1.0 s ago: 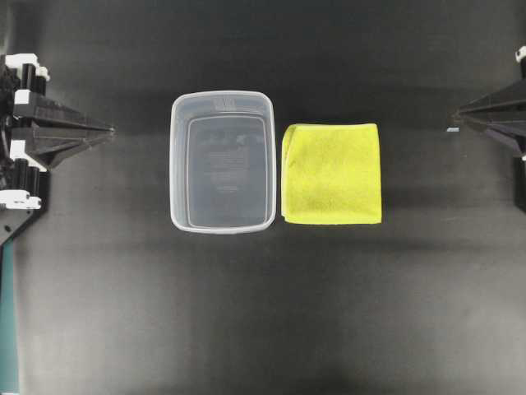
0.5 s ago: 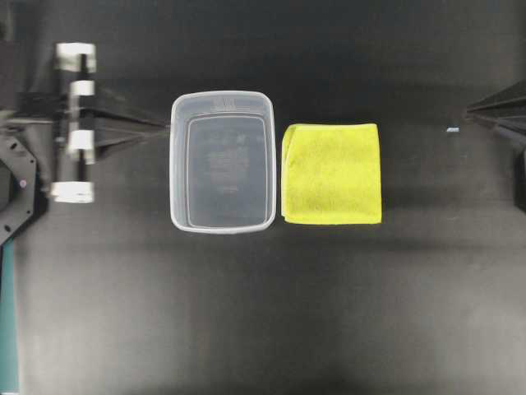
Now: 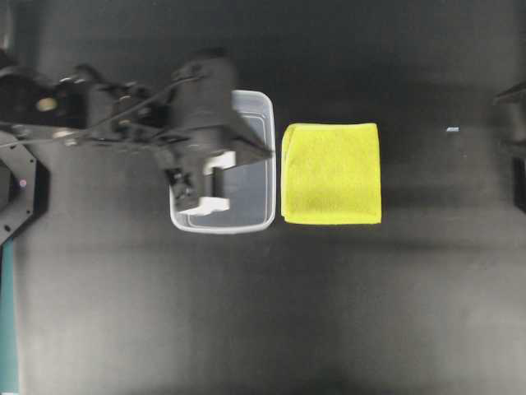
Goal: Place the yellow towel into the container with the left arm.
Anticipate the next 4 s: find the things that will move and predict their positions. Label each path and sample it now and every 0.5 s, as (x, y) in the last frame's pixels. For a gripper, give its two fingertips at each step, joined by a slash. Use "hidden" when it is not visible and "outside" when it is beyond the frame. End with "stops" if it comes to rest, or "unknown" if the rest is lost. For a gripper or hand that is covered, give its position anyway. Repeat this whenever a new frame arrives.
yellow towel: (332, 174) (332, 174) (332, 174) (331, 175) (332, 174) (317, 158) (228, 152) (224, 156) (225, 170)
robot's left gripper: (270, 146)/(271, 152) (328, 114)/(330, 176) (358, 142)/(350, 195) (336, 146)/(333, 196) (338, 177)/(337, 185) (330, 136)/(329, 146) (236, 136)/(235, 146) (231, 145)/(231, 154) (235, 126)/(234, 180)
robot's right gripper: (510, 144)/(505, 89) (509, 152)/(504, 89) (520, 146)/(513, 81) (523, 144)/(516, 79) stops

